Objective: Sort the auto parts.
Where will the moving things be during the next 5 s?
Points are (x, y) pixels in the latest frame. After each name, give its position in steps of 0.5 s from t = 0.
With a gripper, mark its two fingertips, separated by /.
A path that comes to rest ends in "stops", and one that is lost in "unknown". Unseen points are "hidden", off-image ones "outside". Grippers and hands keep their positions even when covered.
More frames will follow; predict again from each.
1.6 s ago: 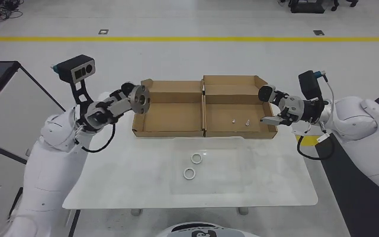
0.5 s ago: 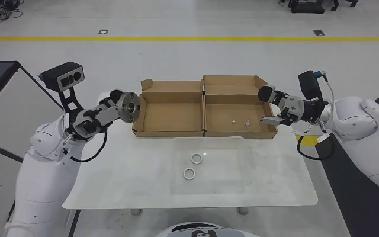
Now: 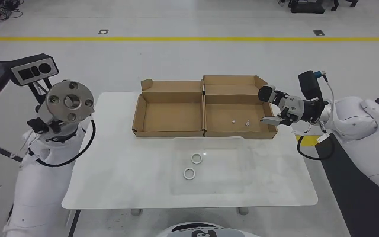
metal flange hub: (70, 102) (90, 112) (103, 120) (87, 121) (71, 123) (84, 120) (117, 114) (160, 84) (183, 96) (194, 99) (193, 101)
robot's left gripper: (77, 94)/(59, 101) (64, 106)/(45, 114) (115, 113)/(105, 119) (86, 113)/(70, 120) (73, 115)/(56, 122) (73, 115)/(56, 122) (121, 108)/(110, 113) (160, 80)/(156, 82) (180, 98)/(181, 101) (194, 97)/(197, 99) (191, 96)/(194, 99)

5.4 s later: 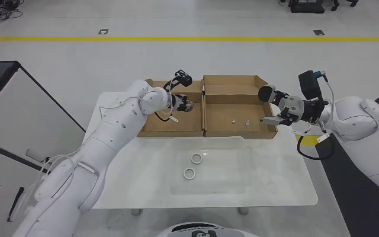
metal flange hub: (188, 107) (189, 116) (188, 118) stops
robot's left gripper: (185, 103)/(189, 106) (187, 112)/(190, 115) (187, 113)/(190, 117) (183, 110)/(191, 120) (179, 93)/(196, 115) (177, 90)/(191, 114) (187, 116)/(196, 137) (191, 138)/(195, 161) (194, 148)/(194, 170) (198, 147)/(197, 167) (199, 148)/(197, 163)

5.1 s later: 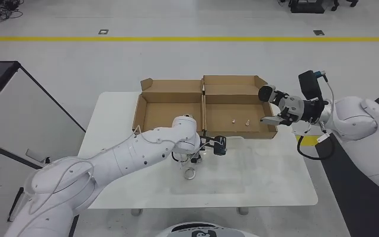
white ring: (196, 158) (196, 158) (196, 160) (196, 163) (195, 163) (194, 162) (202, 156) (205, 146) (193, 127) (176, 106) (140, 105)
robot's left gripper: (198, 147)/(197, 162) (197, 148)/(196, 161) (197, 151)/(195, 167) (197, 152)/(196, 166) (196, 152)/(196, 164) (195, 156)/(194, 161) (202, 151)/(202, 151) (207, 140)/(207, 140) (200, 118)/(200, 118) (181, 102)/(181, 102) (151, 100)/(151, 100)

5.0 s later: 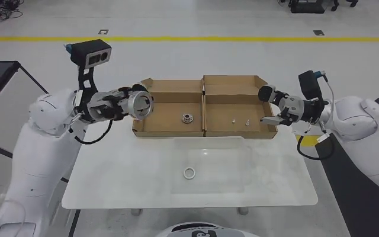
white ring: (140, 105) (101, 103) (126, 116) (53, 108) (77, 113) (79, 116) (68, 118) (66, 118) (92, 115) (135, 98) (171, 91)
robot's left gripper: (151, 100)/(151, 100) (117, 96)/(115, 97) (136, 109)/(136, 110) (71, 100)/(69, 101) (89, 107)/(88, 108) (107, 111)/(106, 111) (83, 111)/(82, 112) (84, 112)/(83, 113) (100, 111)/(99, 111) (152, 98)/(152, 99) (176, 86)/(176, 86)

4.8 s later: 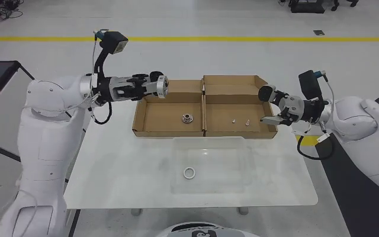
white ring: (162, 87) (181, 97) (187, 103) (183, 105) (179, 111) (174, 115) (173, 119) (174, 120) (174, 120) hidden (174, 120)
robot's left gripper: (168, 85)/(168, 85) (180, 98)/(180, 98) (186, 101)/(186, 101) (180, 103)/(180, 103) (177, 107)/(177, 107) (171, 113)/(171, 113) (170, 117)/(171, 118) (162, 100)/(180, 116) (169, 90)/(181, 112) (182, 101)/(193, 126) (177, 123)/(185, 156)

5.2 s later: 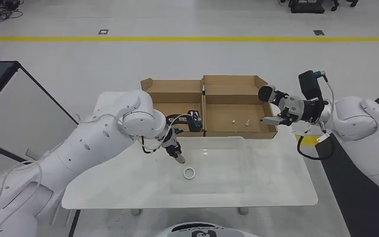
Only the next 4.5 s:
white ring: (189, 173) (189, 173) (189, 173) (189, 173) (189, 173) (189, 173) (189, 173) (190, 170) (197, 152) (197, 129)
robot's left gripper: (176, 131)/(183, 164) (182, 144)/(185, 175) (187, 152)/(189, 177) (187, 157)/(190, 178) (187, 161)/(189, 177) (188, 162)/(189, 174) (188, 164)/(189, 174) (188, 168)/(188, 169) (198, 148)/(198, 149) (199, 124)/(199, 124)

